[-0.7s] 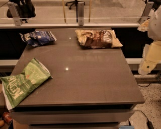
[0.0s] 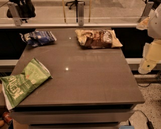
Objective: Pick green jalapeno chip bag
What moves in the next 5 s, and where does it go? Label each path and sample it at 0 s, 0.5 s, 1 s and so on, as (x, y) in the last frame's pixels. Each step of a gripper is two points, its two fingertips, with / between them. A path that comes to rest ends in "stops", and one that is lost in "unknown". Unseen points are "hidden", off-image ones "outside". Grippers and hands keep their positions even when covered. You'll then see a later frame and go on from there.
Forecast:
robot gripper: (141, 73)/(137, 27) (128, 73)/(116, 27) (115, 74)/(95, 27) (101, 76)/(73, 29) (82, 84)/(48, 38) (79, 85)/(43, 36) (72, 82)/(34, 34) (63, 77)/(24, 33) (55, 75)/(19, 38) (50, 76)/(17, 45) (45, 78)/(15, 51)

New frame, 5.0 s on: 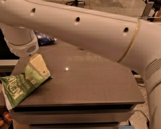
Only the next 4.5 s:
green jalapeno chip bag: (24, 82) (24, 82) (24, 82) (24, 82) (24, 82) (23, 81) (23, 77) (25, 72) (24, 66) (23, 63)
robot gripper: (45, 78)/(15, 51) (41, 83)/(14, 57) (39, 86)/(13, 62) (37, 89)/(13, 66) (34, 88)/(16, 71) (29, 85)/(20, 77) (27, 81)/(22, 75) (27, 75)/(22, 69) (27, 69)/(22, 64) (26, 66)/(21, 61)

